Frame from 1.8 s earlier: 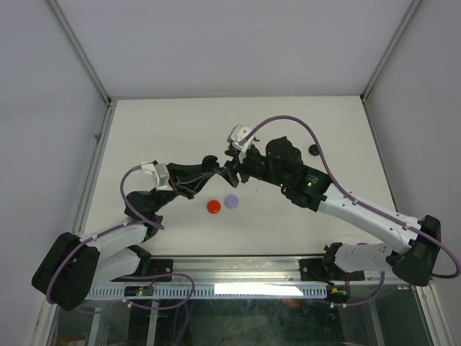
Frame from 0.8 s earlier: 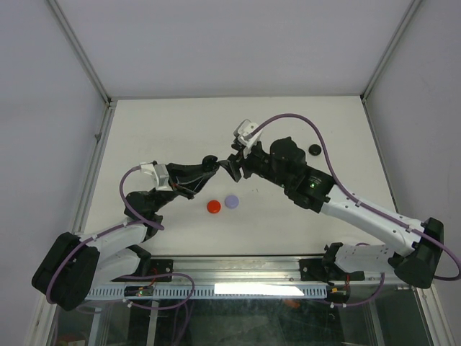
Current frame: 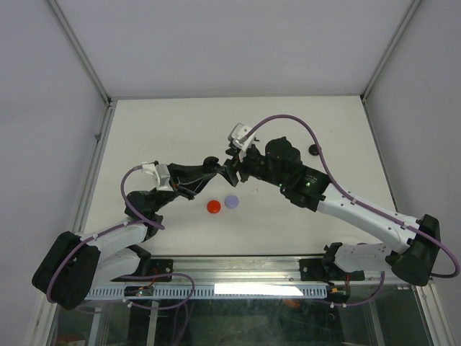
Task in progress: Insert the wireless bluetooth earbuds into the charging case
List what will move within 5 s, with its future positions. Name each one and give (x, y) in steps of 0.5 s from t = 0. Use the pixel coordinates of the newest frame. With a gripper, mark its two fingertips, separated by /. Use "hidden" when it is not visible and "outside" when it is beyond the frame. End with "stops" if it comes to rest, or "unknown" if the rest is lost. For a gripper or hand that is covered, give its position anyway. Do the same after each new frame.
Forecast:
black round charging case: (211, 164) (212, 164) (209, 161) (203, 157) (206, 161) (208, 163) (208, 165) (209, 166) (210, 162) (210, 157) (210, 155)
robot's left gripper: (213, 167)/(215, 171) (215, 167)/(217, 171) (211, 163)/(214, 167) (203, 159)/(207, 162) (206, 164)/(209, 167) (208, 166)/(211, 170) (209, 169)/(211, 173) (209, 170)/(212, 173) (210, 165)/(213, 169) (211, 159)/(214, 163) (212, 156)/(215, 161)
robot's right gripper: (214, 168)/(224, 152) (211, 168)/(221, 153) (214, 163)/(226, 149) (254, 147)/(269, 140) (274, 153)/(286, 149) (277, 155)/(285, 153) (277, 157)/(283, 155) (279, 159)/(281, 158) (271, 153)/(273, 152) (250, 139)/(252, 138) (236, 138)/(238, 137)

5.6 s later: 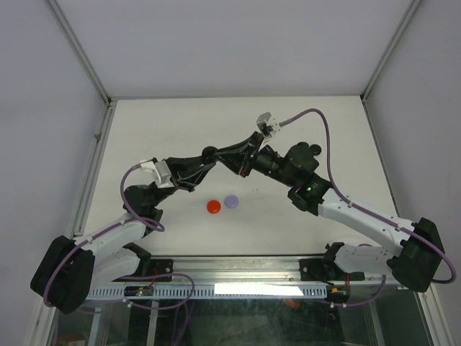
black round charging case: (210, 154) (210, 155) (210, 155) (209, 155) (209, 157) (212, 163) (215, 167) (216, 171) (217, 178) (220, 189) (220, 192)
robot's left gripper: (212, 156)/(214, 161) (212, 158)/(215, 162) (212, 157)/(214, 162) (212, 156)/(214, 161) (211, 161)/(213, 165) (213, 168)/(215, 172) (217, 169)/(219, 173) (218, 169)/(220, 171) (218, 180)/(221, 180) (221, 193)/(224, 192) (207, 189)/(225, 187)
robot's right gripper: (214, 153)/(215, 151) (212, 154)/(213, 152) (210, 155)/(211, 153) (208, 157)/(214, 151) (214, 151)/(225, 141) (217, 164)/(224, 149) (217, 175)/(216, 162) (223, 164)/(230, 150) (248, 164)/(265, 156) (255, 161)/(273, 154) (264, 151)/(283, 146)

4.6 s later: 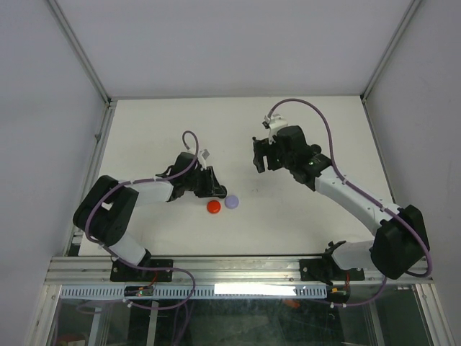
black round charging case: (315, 150) (315, 150) (315, 150) (314, 150) (306, 151) (278, 153) (250, 156) hidden hidden hidden hidden
robot's left gripper: (220, 194)/(225, 193) (202, 185)/(223, 183) (185, 160)/(209, 162) (180, 160)/(204, 163) (180, 160)/(203, 163) (191, 162)/(211, 164) (204, 164)/(218, 166) (215, 164)/(223, 165) (221, 168)/(225, 168) (224, 173)/(226, 173) (223, 172)/(225, 173)
robot's right gripper: (255, 160)/(273, 154) (270, 145)/(289, 142) (302, 142)/(321, 144) (307, 148)/(322, 151) (308, 149)/(319, 151) (272, 148)/(284, 145) (246, 160)/(253, 148) (230, 174)/(231, 160) (223, 178)/(223, 163) stops

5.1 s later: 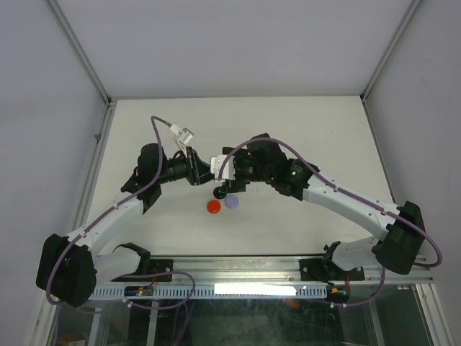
black round charging case: hidden (213, 165) (213, 163) (214, 166) (215, 169) (212, 164) (206, 160) (201, 159) stops
robot's left gripper: (220, 172)/(221, 173) (213, 166)/(215, 169) (213, 163)/(215, 167) (215, 168)/(217, 172) (217, 171)/(218, 176) (216, 171)/(218, 176) (206, 163)/(209, 166) (202, 162)/(205, 164) stops
robot's right gripper: (222, 182)/(222, 160) (226, 169)/(233, 146) (218, 165)/(222, 151) (215, 168)/(219, 153) (216, 164)/(220, 150) (219, 161)/(224, 147) (241, 145)/(255, 137) (251, 149)/(262, 145) (251, 149)/(259, 147) (254, 149)/(258, 148) (257, 157)/(260, 156)

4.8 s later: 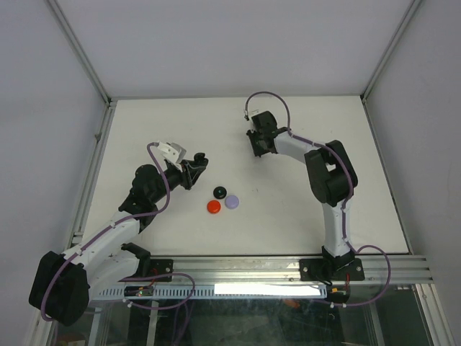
black round charging case: (201, 160) (204, 159) (207, 158) (210, 156) (212, 156) (213, 157) (215, 158) (214, 158) stops
black earbud: (259, 155) hidden hidden (226, 147) (224, 148) (220, 151) (217, 154) hidden hidden hidden hidden
robot's left gripper: (201, 164)/(205, 166) (204, 163)/(208, 166) (207, 159)/(210, 162) (213, 158)/(215, 161) (215, 159)/(217, 163) (217, 161)/(219, 165) (217, 162)/(219, 166) (217, 161)/(218, 165) (217, 160)/(218, 164) stops
robot's right gripper: (255, 152)/(258, 151) (256, 160)/(259, 159) (246, 143)/(249, 141) (230, 142)/(232, 140) (222, 146)/(224, 143) (218, 149)/(220, 146) (216, 151)/(217, 148) (214, 154)/(215, 151) (212, 155)/(213, 152) (212, 155)/(213, 152) (212, 160)/(214, 155)

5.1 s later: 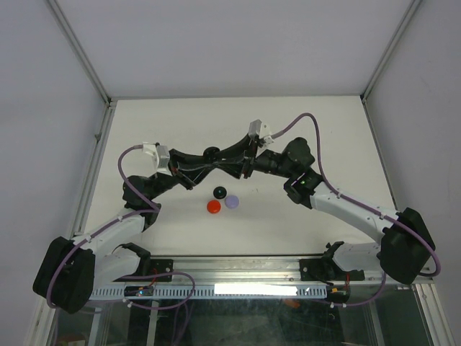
robot's left gripper: (215, 158)/(217, 163) (211, 157)/(213, 161) (210, 157)/(213, 161) (211, 159)/(214, 164) (208, 158)/(211, 162) (205, 159)/(208, 162) (204, 159)/(208, 162) (204, 159)/(208, 162) (205, 159)/(208, 163) (205, 159)/(208, 162) (207, 156)/(210, 159)
robot's right gripper: (212, 163)/(214, 155) (216, 163)/(226, 142) (212, 160)/(224, 142) (221, 153)/(237, 136) (237, 140)/(255, 130) (249, 140)/(260, 137) (251, 139)/(258, 137) (251, 136)/(256, 134) (253, 137)/(256, 136) (254, 144)/(257, 143) (246, 132)/(248, 131)

